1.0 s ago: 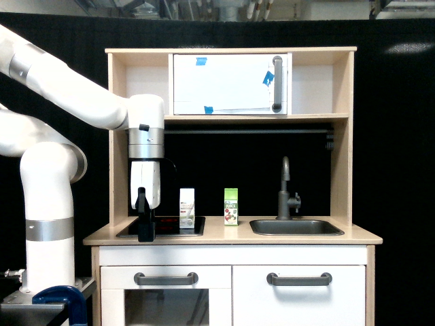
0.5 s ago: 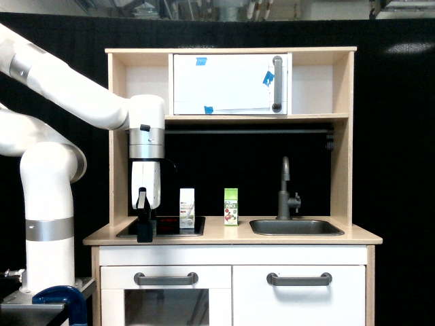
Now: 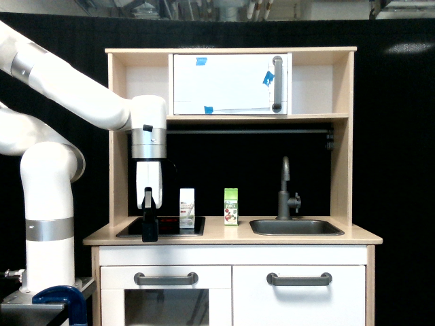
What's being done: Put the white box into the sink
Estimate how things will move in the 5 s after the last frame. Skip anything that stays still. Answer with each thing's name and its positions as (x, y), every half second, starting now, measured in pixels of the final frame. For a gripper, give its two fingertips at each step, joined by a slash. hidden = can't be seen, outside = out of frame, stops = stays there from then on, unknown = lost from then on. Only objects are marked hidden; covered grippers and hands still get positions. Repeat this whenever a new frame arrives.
gripper: (154, 230)/(151, 237) (159, 225)/(170, 231) (174, 211)/(200, 215) (176, 205)/(210, 206) (170, 203)/(205, 203) (167, 199)/(201, 201) (166, 197)/(200, 201) (167, 195)/(200, 199) (170, 193)/(202, 197) stops

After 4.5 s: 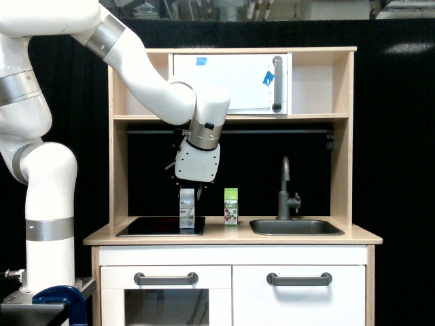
white milk carton box: (187, 209) (186, 209) (186, 209) (186, 209) (190, 205) (225, 201) (264, 200) (279, 192) (288, 235) hidden hidden
gripper: (174, 192)/(205, 196) (173, 193)/(205, 197) (171, 198)/(203, 201) (183, 204)/(191, 205) (194, 201)/(194, 201) (225, 198)/(225, 198) (263, 194)/(263, 194) (279, 190)/(279, 190) (271, 186)/(294, 189) (264, 184)/(295, 188) (252, 181)/(283, 185)

